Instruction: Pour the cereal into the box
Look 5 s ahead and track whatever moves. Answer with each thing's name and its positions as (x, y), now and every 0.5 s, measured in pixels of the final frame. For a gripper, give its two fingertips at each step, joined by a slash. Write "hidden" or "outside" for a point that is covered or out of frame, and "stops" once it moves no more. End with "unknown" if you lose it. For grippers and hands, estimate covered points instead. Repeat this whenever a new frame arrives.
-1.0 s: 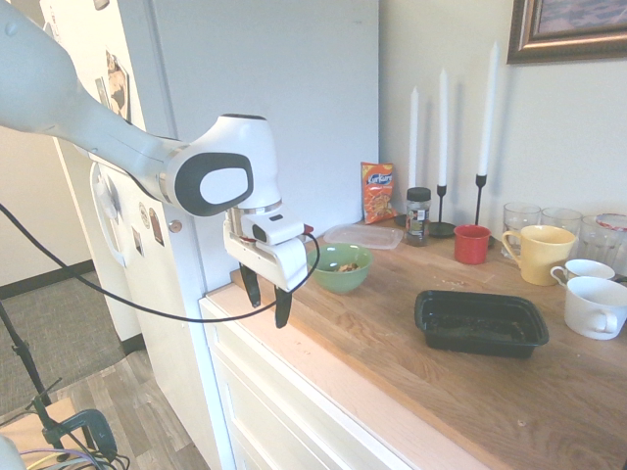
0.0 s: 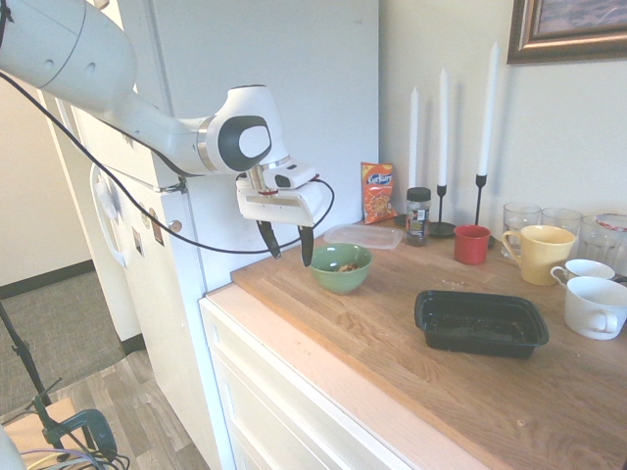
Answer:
green bowl: (339, 267) (339, 267) (339, 267) (340, 268) (344, 270) (355, 268) (356, 254) (356, 239) (384, 235) (421, 251) (441, 266)
brown cereal pieces: (342, 272) (342, 272) (342, 272) (342, 272) (347, 274) (357, 272) (357, 259) (357, 246) (381, 243) (416, 261) (439, 279)
gripper: (309, 264)/(280, 258) (317, 247)/(290, 245) (330, 263)/(304, 259) (338, 276)/(312, 270) (338, 276)/(319, 271) (338, 276)/(329, 274) (339, 271)/(336, 270) (332, 236)/(330, 236) (357, 226)/(356, 226) (391, 233)/(390, 232) (415, 245)/(414, 243)

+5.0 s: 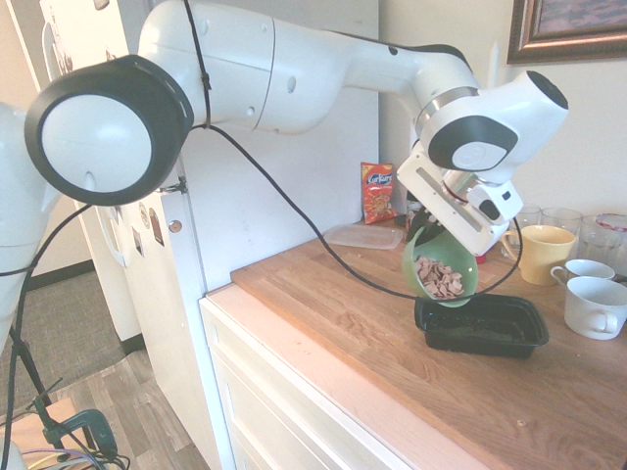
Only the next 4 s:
green bowl: (440, 265) (448, 271) (455, 271) (456, 268) (455, 260) (433, 237) (399, 243) (378, 259) (356, 268)
brown cereal pieces: (438, 278) (453, 288) (471, 313) (477, 331) stops
gripper: (413, 243)/(412, 242) (427, 243)/(426, 242) (438, 233)/(437, 231) (439, 233)/(439, 231) (440, 226)/(440, 224) (405, 208)/(404, 207) (372, 238)/(371, 238) (356, 257)/(354, 257) (336, 269)/(335, 270)

